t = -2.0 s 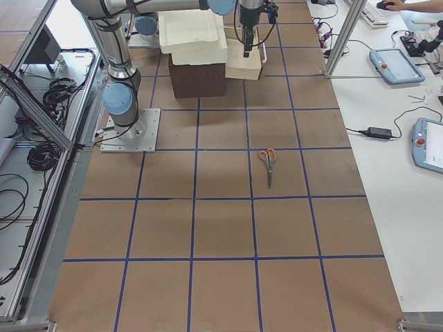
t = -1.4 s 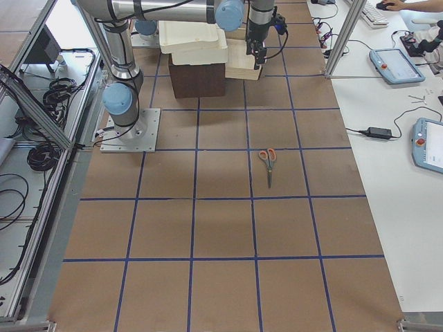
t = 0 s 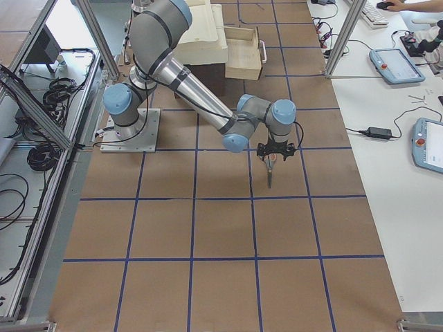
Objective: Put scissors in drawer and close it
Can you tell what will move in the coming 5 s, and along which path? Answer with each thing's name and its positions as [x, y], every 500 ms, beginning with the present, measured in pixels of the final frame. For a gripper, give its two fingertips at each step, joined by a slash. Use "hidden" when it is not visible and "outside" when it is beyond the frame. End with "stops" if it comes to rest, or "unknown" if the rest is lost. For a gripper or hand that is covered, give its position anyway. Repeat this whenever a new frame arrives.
orange-handled scissors: [268, 165] [268, 165] [268, 165] [268, 165] [271, 164] [277, 148] [278, 112] [266, 63] [257, 42] [248, 41] [245, 43]
robot's right gripper: [264, 159]/[284, 160] [263, 163]/[281, 161] [262, 166]/[279, 164] [262, 168]/[277, 166] [268, 168]/[274, 167] [275, 158]/[282, 158] [278, 115]/[285, 114] [266, 66]/[273, 66] [252, 44]/[258, 44] [245, 44]/[251, 44] [243, 46]/[249, 47]

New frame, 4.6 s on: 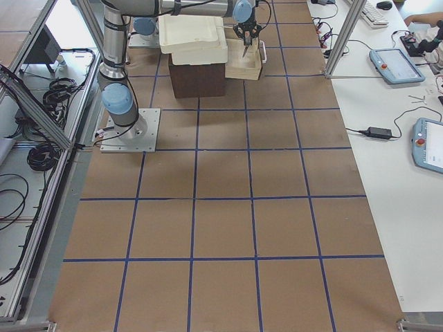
orange-handled scissors: [246, 41] [245, 44] [243, 46] [243, 49] stops
robot's left gripper: outside outside outside outside outside outside outside outside [266, 9]/[269, 13] [267, 21]/[271, 23] [263, 28]/[266, 31]
robot's right gripper: [245, 45]/[251, 45] [243, 47]/[248, 47] [242, 49]/[247, 50] [240, 51]/[245, 51] [238, 50]/[248, 50] [244, 42]/[261, 43] [252, 47]/[269, 53] [248, 41]/[257, 53] [239, 40]/[241, 54] [239, 35]/[242, 48] [236, 40]/[239, 54]

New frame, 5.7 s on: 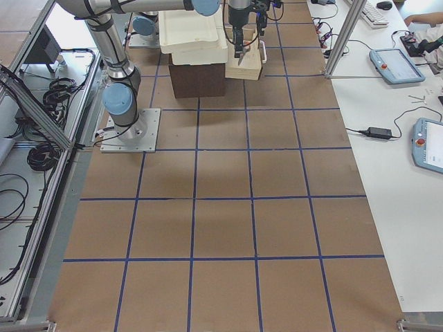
wooden drawer with white handle: [244, 53] [241, 52] [237, 51] [230, 51] [223, 51] [216, 51] [213, 51] stops
robot's left gripper: [258, 33]/[261, 36] [251, 33]/[255, 36] [243, 30]/[249, 34] [236, 29]/[243, 33] [228, 28]/[235, 32] [222, 26]/[229, 32] [218, 25]/[225, 31] stops

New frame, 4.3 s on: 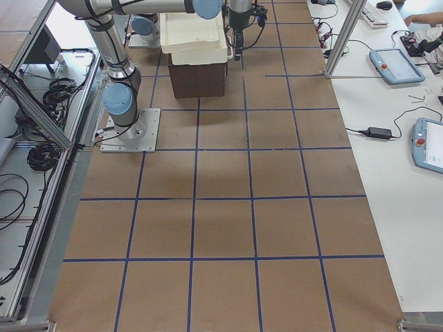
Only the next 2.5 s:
robot's left gripper: [215, 25]/[224, 32] [214, 25]/[222, 33] [230, 26]/[238, 31] [244, 7]/[247, 14] outside outside

